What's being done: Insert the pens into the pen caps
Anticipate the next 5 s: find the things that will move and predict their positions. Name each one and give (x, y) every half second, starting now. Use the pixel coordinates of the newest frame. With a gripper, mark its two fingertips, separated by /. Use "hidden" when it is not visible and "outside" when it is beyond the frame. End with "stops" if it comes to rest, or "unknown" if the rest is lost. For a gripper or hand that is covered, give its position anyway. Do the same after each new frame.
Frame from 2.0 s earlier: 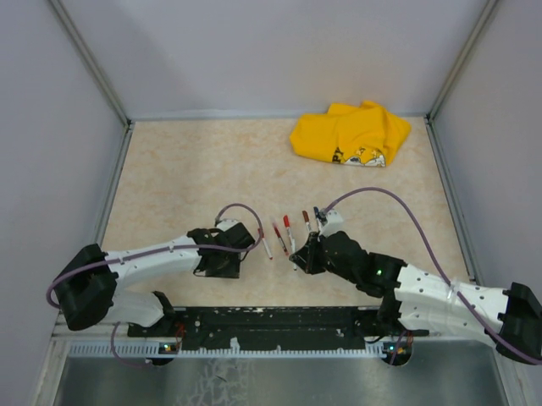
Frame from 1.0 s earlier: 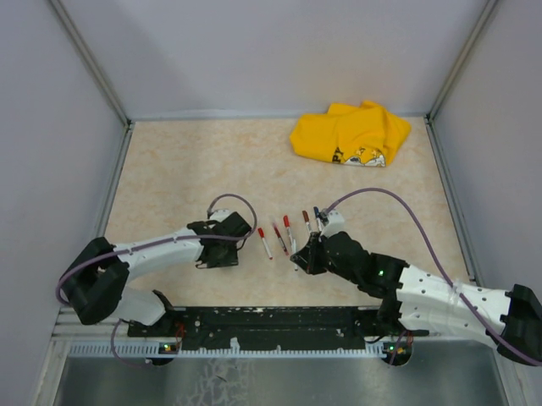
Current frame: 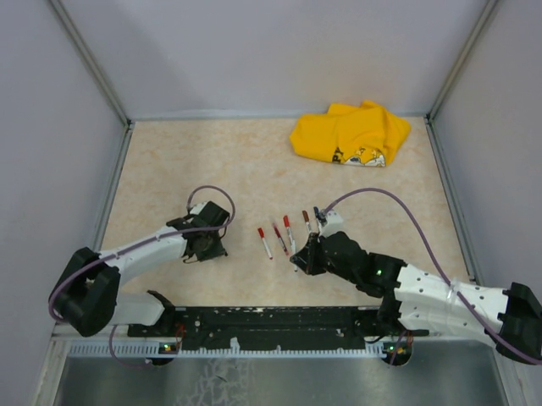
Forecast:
white pen body: (295, 256) (296, 255) (297, 255) (297, 255) (300, 252) (302, 249) (298, 245) (273, 245) (264, 244) stops
black pen cap: (225, 252) (229, 249) (229, 249) (229, 249) (236, 240) (244, 230) (246, 224) (252, 219) (254, 214) (257, 216) (259, 220)
robot's left gripper: (213, 256)/(220, 254) (218, 245)/(225, 243) (226, 243)/(236, 241) (225, 247)/(235, 246) (231, 246)/(232, 246) (243, 229)/(244, 230) (247, 222)/(247, 223) (253, 215)/(253, 215) (254, 209)/(255, 209) (257, 210)/(257, 211) (260, 215)/(260, 215)
robot's right gripper: (293, 258)/(294, 257) (295, 257)/(295, 256) (295, 257)/(296, 257) (295, 257)/(296, 257) (295, 257)/(296, 257) (300, 250)/(300, 250) (297, 246)/(298, 245) (271, 247)/(271, 246) (260, 246)/(261, 246) stops

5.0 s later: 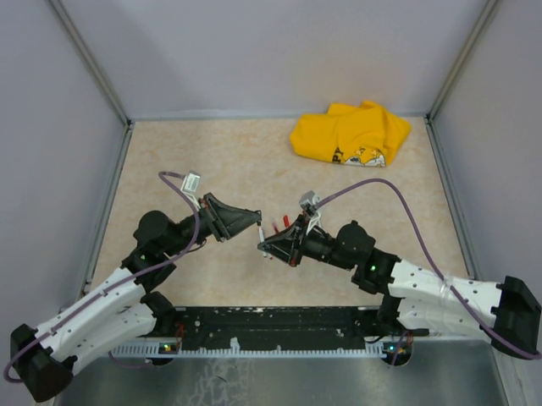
white pen body: (263, 241) (263, 240) (262, 239) (260, 236) (259, 238) (257, 240) (257, 237) (257, 234) (255, 228) (254, 224) (249, 212)
black pen cap: (259, 220) (260, 221) (259, 219) (257, 217) (256, 219) (255, 220) (254, 218) (252, 216) (250, 211) (249, 207) (243, 196)
robot's left gripper: (260, 215)/(260, 215) (261, 217)/(261, 217) (260, 216)/(260, 217) (259, 214)/(259, 214) (257, 216)/(261, 223) (256, 213)/(260, 219) (258, 215)/(258, 215) (259, 212)/(259, 212) (258, 205)/(258, 205) (258, 203)/(258, 203) (252, 193)/(252, 193)
robot's right gripper: (259, 243)/(260, 242) (260, 242)/(260, 241) (259, 239)/(260, 238) (258, 235)/(258, 235) (258, 233)/(259, 232) (254, 243)/(254, 243) (254, 242)/(254, 241) (254, 236)/(255, 235) (254, 228)/(254, 227) (253, 223)/(253, 223) (248, 211)/(248, 211)

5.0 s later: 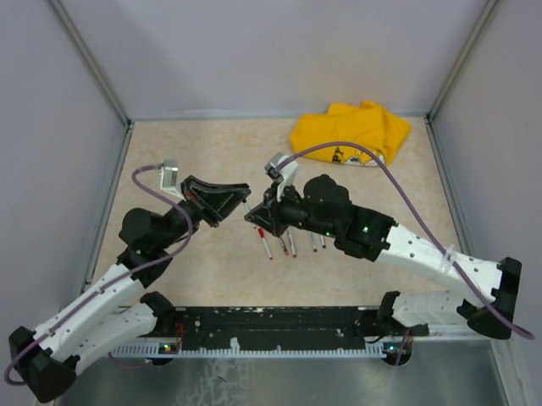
white pen body: (249, 212) (253, 219) (257, 230) (259, 238) (263, 235) (267, 234) (261, 241) (257, 247) (254, 251) stops
black pen cap: (243, 196) (247, 203) (252, 214) (255, 220) (260, 214) (264, 215) (256, 222) hidden hidden hidden hidden
robot's left gripper: (252, 193)/(252, 193) (248, 190)/(248, 190) (260, 212)/(260, 212) (261, 218)/(261, 218) (255, 216)/(261, 222) (241, 210)/(252, 214) (209, 201)/(225, 200) (189, 201)/(208, 202) (187, 209)/(207, 211) stops
robot's right gripper: (247, 211)/(248, 210) (245, 209)/(245, 209) (256, 232)/(257, 231) (257, 240)/(257, 240) (261, 237)/(262, 237) (270, 235)/(271, 234) (259, 243)/(260, 243) (251, 251)/(252, 251) (254, 255)/(256, 254) (251, 256)/(256, 253) (251, 236)/(269, 229)

